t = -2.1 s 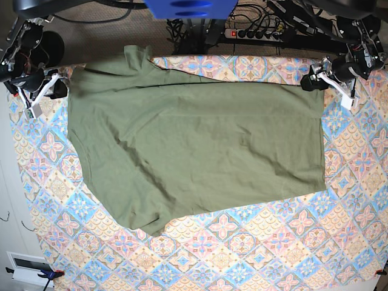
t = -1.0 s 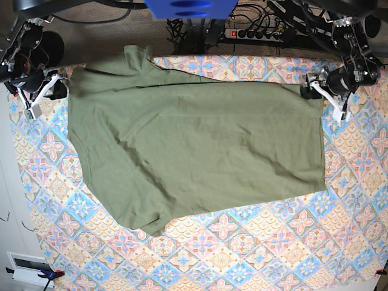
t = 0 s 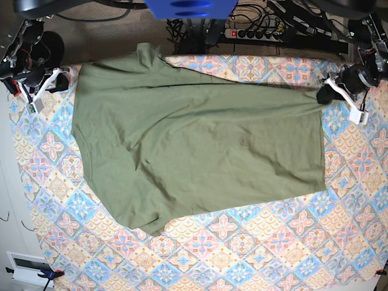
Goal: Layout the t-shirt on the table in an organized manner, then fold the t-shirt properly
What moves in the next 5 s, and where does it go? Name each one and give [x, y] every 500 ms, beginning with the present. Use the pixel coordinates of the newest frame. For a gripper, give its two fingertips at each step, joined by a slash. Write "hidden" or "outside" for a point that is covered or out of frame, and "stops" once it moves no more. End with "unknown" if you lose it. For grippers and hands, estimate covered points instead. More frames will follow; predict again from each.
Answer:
olive green t-shirt: [190, 141] [190, 141] [190, 141] [190, 140] [189, 140] [190, 140] [191, 147] [191, 155] [185, 157] stops
robot's left gripper: [319, 94]/[318, 94] [315, 92]/[314, 92] [315, 93]/[314, 93] [315, 92]/[314, 92] [309, 97]/[308, 97] [299, 82]/[297, 82] [326, 100]/[325, 100] [314, 114]/[314, 114] [290, 98]/[289, 98] [296, 102]/[295, 102] [284, 100]/[283, 100]
robot's right gripper: [67, 79]/[59, 80] [86, 72]/[72, 76] [97, 64]/[83, 69] [82, 68]/[81, 68] [75, 93]/[74, 93] [73, 105]/[72, 106] [72, 115]/[71, 115] [71, 129]/[70, 129] [43, 127]/[42, 127] [50, 125]/[49, 125] [65, 149]/[64, 149]

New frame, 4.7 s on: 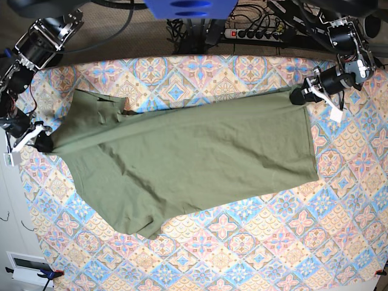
robot's left gripper: [290, 98]/[289, 98] [285, 101]/[285, 101] [293, 101]/[281, 103] [298, 100]/[286, 102] [298, 100]/[286, 103] [298, 101]/[286, 103] [295, 100]/[284, 103] [295, 100]/[284, 103] [295, 102]/[284, 104] [280, 83]/[270, 85] [283, 73]/[272, 78]
robot's right gripper: [53, 140]/[52, 140] [70, 145]/[69, 145] [73, 122]/[62, 124] [78, 106]/[68, 107] [91, 100]/[83, 101] [78, 105]/[77, 105] [101, 178]/[100, 178] [88, 155]/[87, 155] [75, 148]/[63, 149] [80, 134]/[61, 137] [81, 135]/[62, 137]

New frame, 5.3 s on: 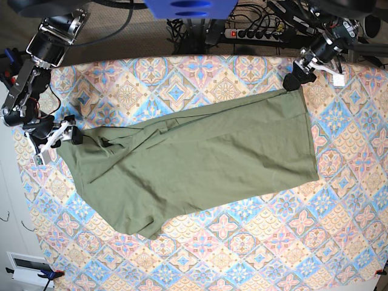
olive green t-shirt: [187, 161] [187, 161] [187, 161] [202, 158] [202, 158] [203, 157] [202, 153] [194, 134] [190, 124] [189, 120] [189, 119]
robot's left gripper: [293, 71]/[283, 82] [292, 90]/[285, 102] [288, 100]/[288, 101] [316, 108]/[315, 109] [316, 108]/[315, 109] [316, 107]/[315, 108] [313, 105]/[312, 105] [309, 90]/[308, 90] [314, 80]/[313, 80] [318, 76]/[310, 76] [339, 68]/[322, 72]
robot's right gripper: [81, 135]/[62, 137] [81, 134]/[62, 137] [74, 126]/[56, 128] [77, 116]/[65, 116] [89, 116]/[75, 115] [89, 120]/[84, 120] [85, 108]/[84, 108] [69, 87]/[67, 87] [69, 73]/[68, 73] [62, 69]/[58, 69] [57, 70]/[48, 68]

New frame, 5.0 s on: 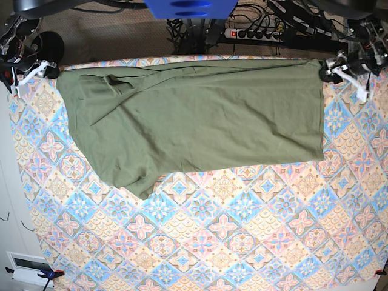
robot's left gripper: [339, 68]/[322, 72] [353, 117]/[337, 124] [326, 146]/[308, 153] [321, 147]/[305, 155] [301, 150]/[290, 154] [295, 151]/[293, 151] [298, 152]/[297, 153] [297, 150]/[296, 150] [297, 150]/[296, 150] [300, 155]/[299, 155] [302, 151]/[301, 151]
robot's right gripper: [57, 70]/[48, 68] [53, 86]/[44, 84] [52, 102]/[43, 100] [55, 109]/[46, 107] [55, 109]/[46, 107] [53, 132]/[43, 132] [89, 163]/[78, 167] [106, 173]/[96, 177] [110, 165]/[101, 168] [98, 160]/[96, 160] [76, 150]/[75, 150]

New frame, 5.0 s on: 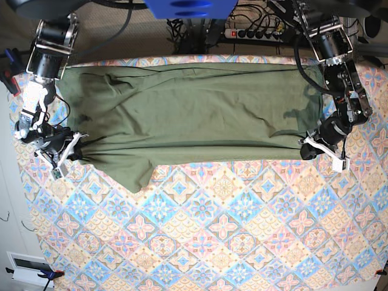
olive green t-shirt: [189, 117] [183, 105] [184, 101] [183, 102] [183, 102] [183, 102] [183, 102] [183, 102] [183, 101] stops
robot's left gripper: [302, 151]/[301, 151] [300, 126]/[299, 126] [315, 108]/[313, 108] [311, 106]/[309, 106] [316, 108]/[306, 108] [316, 113]/[306, 113] [316, 113]/[306, 113] [315, 113]/[306, 113] [316, 116]/[307, 116] [324, 115]/[314, 114] [321, 104]/[308, 103]
robot's right gripper: [76, 150]/[75, 150] [65, 127]/[63, 128] [64, 103]/[63, 103] [61, 118]/[51, 122] [98, 128]/[86, 136] [112, 121]/[101, 132] [118, 108]/[108, 120] [116, 106]/[106, 117] [99, 128]/[97, 129] [89, 120]/[87, 121] [95, 104]/[93, 106]

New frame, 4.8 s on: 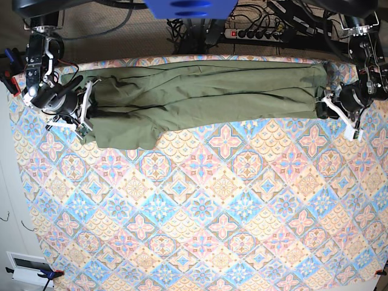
robot's left gripper: [327, 110]/[317, 108] [322, 96]/[308, 96] [326, 94]/[318, 95] [327, 94]/[318, 95] [327, 97]/[318, 98] stops
robot's right gripper: [91, 107]/[90, 108] [98, 102]/[89, 111] [83, 112]/[73, 121] [92, 150]/[82, 158] [106, 140]/[96, 144] [110, 132]/[100, 136] [122, 137]/[120, 138] [114, 102]/[113, 103] [107, 79]/[105, 80] [112, 97]/[101, 105] [149, 114]/[134, 128]

